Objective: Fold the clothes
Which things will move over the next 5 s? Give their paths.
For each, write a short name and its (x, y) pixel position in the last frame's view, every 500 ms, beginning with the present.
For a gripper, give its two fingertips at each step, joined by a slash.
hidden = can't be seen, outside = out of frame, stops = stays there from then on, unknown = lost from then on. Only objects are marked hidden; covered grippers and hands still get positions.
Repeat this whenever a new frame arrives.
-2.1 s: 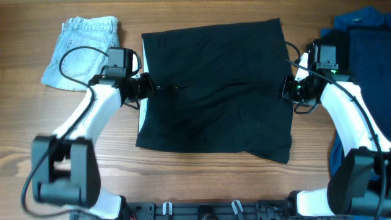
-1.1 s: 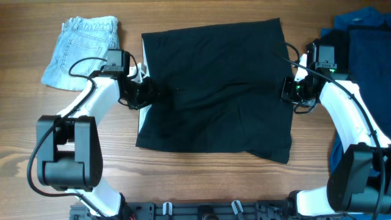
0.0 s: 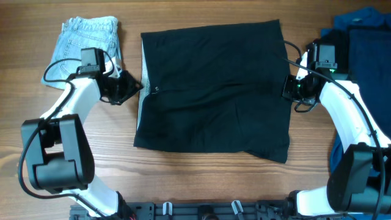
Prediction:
black shorts: (216, 90) (216, 90) (216, 90) (216, 90) (216, 90) (208, 91) (205, 92) (207, 91) (207, 89) (206, 86) (205, 82)
robot's left gripper: (136, 92)/(142, 87) (160, 85)/(165, 80) (158, 87)/(165, 82) (165, 81)/(167, 80) (161, 85)/(161, 84) (142, 101)/(143, 101) (149, 75)/(159, 70) (152, 83)/(161, 80) (162, 95)/(165, 94) (148, 67)/(151, 66) (145, 73)/(149, 72)
robot's right gripper: (282, 91)/(293, 95) (282, 91)/(293, 94) (282, 91)/(293, 94) (281, 91)/(294, 95) (282, 91)/(294, 95) (282, 90)/(294, 94) (259, 89)/(268, 92) (275, 83)/(290, 86) (253, 96)/(255, 96) (271, 56)/(279, 56) (257, 59)/(262, 59)

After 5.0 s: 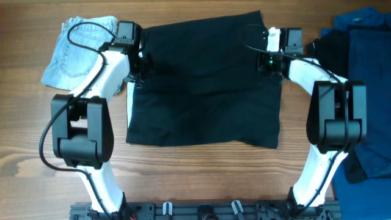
black shorts: (205, 82) (219, 81) (234, 79) (236, 79) (236, 79) (224, 81) (215, 81) (217, 73) (219, 69) stops
robot's left gripper: (145, 73)/(149, 72) (146, 77)/(156, 74) (135, 92)/(162, 84) (173, 77)/(181, 76) (171, 89)/(180, 88) (150, 86)/(150, 85) (146, 64)/(149, 62) (157, 56)/(158, 56) (126, 78)/(141, 69) (125, 79)/(142, 69) (126, 91)/(144, 81)
robot's right gripper: (257, 59)/(262, 59) (284, 56)/(301, 60) (296, 126)/(312, 136) (298, 101)/(314, 111) (298, 101)/(315, 111) (297, 100)/(314, 110) (278, 94)/(280, 96) (278, 62)/(281, 63) (303, 101)/(313, 105) (288, 112)/(297, 116) (297, 111)/(297, 111)

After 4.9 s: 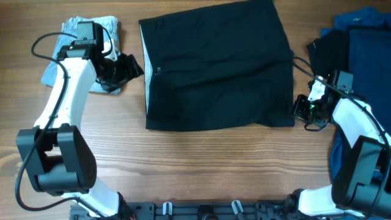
black shorts: (219, 69) (220, 69) (220, 69) (220, 69) (220, 69) (220, 69) (222, 70) (226, 72) stops
robot's left gripper: (125, 83)/(143, 73) (142, 121)/(153, 116) (148, 121)/(160, 116) (156, 121)/(168, 116) (156, 120)/(168, 115) (156, 120)/(168, 115) (161, 118)/(161, 118) (144, 117)/(144, 117) (157, 132)/(165, 127) (168, 128)/(168, 128) (158, 126)/(158, 126)
robot's right gripper: (293, 112)/(293, 112) (300, 111)/(300, 111) (300, 111)/(300, 111) (291, 115)/(304, 121) (290, 114)/(298, 118) (292, 117)/(302, 122) (288, 116)/(289, 116) (304, 116)/(304, 117) (303, 116)/(303, 116) (301, 117)/(301, 117) (302, 116)/(314, 122)

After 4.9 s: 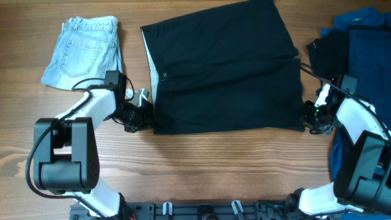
black shorts: (227, 73) (227, 73) (225, 73) (221, 73) (216, 73) (212, 73) (209, 73) (209, 73) (208, 71) (208, 70) (212, 75)
robot's left gripper: (159, 125)/(159, 125) (144, 89)/(157, 84) (151, 71)/(161, 67) (157, 65)/(167, 62) (164, 65)/(166, 64) (144, 59)/(144, 59) (131, 55)/(136, 53) (158, 78)/(158, 78) (153, 75)/(153, 75) (144, 38)/(145, 37) (153, 53)/(153, 53)
robot's right gripper: (302, 121)/(305, 123) (304, 65)/(329, 74) (304, 61)/(330, 69) (304, 61)/(330, 69) (304, 61)/(330, 69) (304, 61)/(330, 69) (304, 61)/(330, 69) (261, 64)/(262, 64) (278, 55)/(281, 55) (264, 29)/(264, 29) (267, 62)/(267, 62)

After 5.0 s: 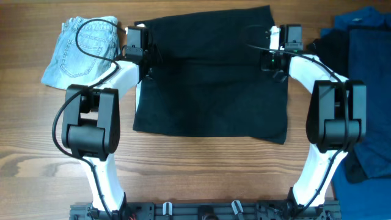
black shorts: (212, 75) (212, 75) (213, 75) (213, 75) (213, 75) (213, 75) (213, 78) (212, 86) (210, 92) (209, 81) (208, 70)
robot's left gripper: (153, 53)/(153, 53) (148, 25)/(149, 24) (120, 85)/(129, 81) (129, 119)/(150, 110) (132, 128)/(152, 120) (137, 140)/(154, 127) (142, 128)/(144, 126) (139, 143)/(139, 143) (137, 132)/(137, 132) (121, 65)/(121, 65) (131, 56)/(131, 56)
robot's right gripper: (267, 62)/(267, 62) (272, 34)/(272, 34) (299, 90)/(314, 97) (264, 138)/(281, 153) (274, 133)/(274, 133) (274, 133)/(274, 133) (274, 133)/(274, 133) (286, 130)/(287, 130) (301, 104)/(302, 105) (282, 47)/(283, 47) (261, 41)/(264, 43)

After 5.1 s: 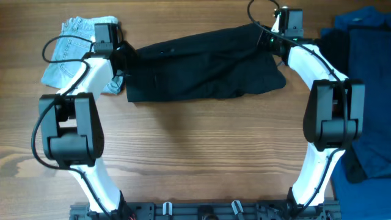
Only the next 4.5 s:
black shorts: (208, 68) (208, 68) (208, 68) (208, 67) (211, 66) (215, 65) (217, 64) stops
robot's left gripper: (130, 58)/(133, 55) (138, 42)/(138, 42) (153, 58)/(154, 58) (155, 56)/(155, 56) (146, 46)/(146, 46) (163, 38)/(164, 38) (165, 66)/(165, 66) (156, 78)/(159, 77) (144, 90)/(147, 89) (143, 74)/(145, 73)
robot's right gripper: (253, 33)/(269, 39) (266, 26)/(267, 26) (248, 54)/(248, 54) (235, 36)/(237, 36) (246, 47)/(263, 47) (262, 74)/(263, 74) (290, 74)/(310, 78) (281, 79)/(295, 78) (292, 86)/(292, 86) (294, 65)/(303, 66)

